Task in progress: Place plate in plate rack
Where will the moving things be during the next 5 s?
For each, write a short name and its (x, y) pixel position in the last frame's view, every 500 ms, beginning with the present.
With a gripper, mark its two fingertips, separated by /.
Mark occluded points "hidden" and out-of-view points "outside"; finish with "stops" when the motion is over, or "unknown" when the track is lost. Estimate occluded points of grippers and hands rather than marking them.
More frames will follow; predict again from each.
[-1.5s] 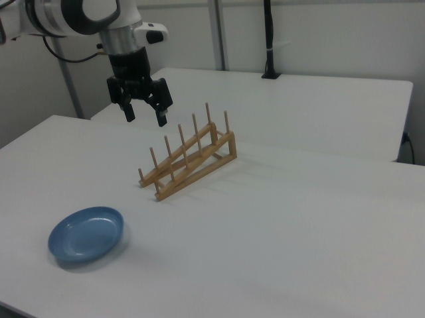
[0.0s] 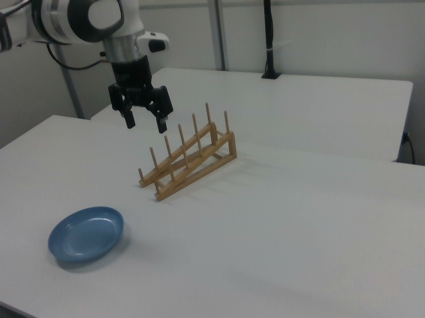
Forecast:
blue plate: (86, 235) (86, 235) (86, 234) (87, 232) (88, 231) (95, 215) (116, 180) (144, 136) (172, 91) (180, 102) (184, 109)
gripper: (163, 131)/(134, 127) (149, 162)/(119, 161) (141, 207)/(117, 210) (133, 223)/(122, 224) (127, 224)/(124, 225) (129, 216)/(127, 216) (142, 159)/(140, 159) (179, 111)/(177, 111) (194, 86)/(193, 86) (201, 97)/(200, 97) (203, 99)/(202, 100)

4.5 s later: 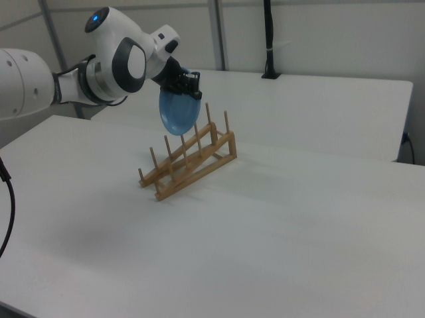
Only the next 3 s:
blue plate: (180, 102) (183, 109) (187, 122) (188, 130) stops
gripper: (201, 96)/(199, 97) (203, 99)/(202, 99) (206, 106)/(204, 107) (212, 101)/(194, 107) (203, 100)/(181, 105) (189, 109)/(168, 110) (152, 121)/(128, 117)

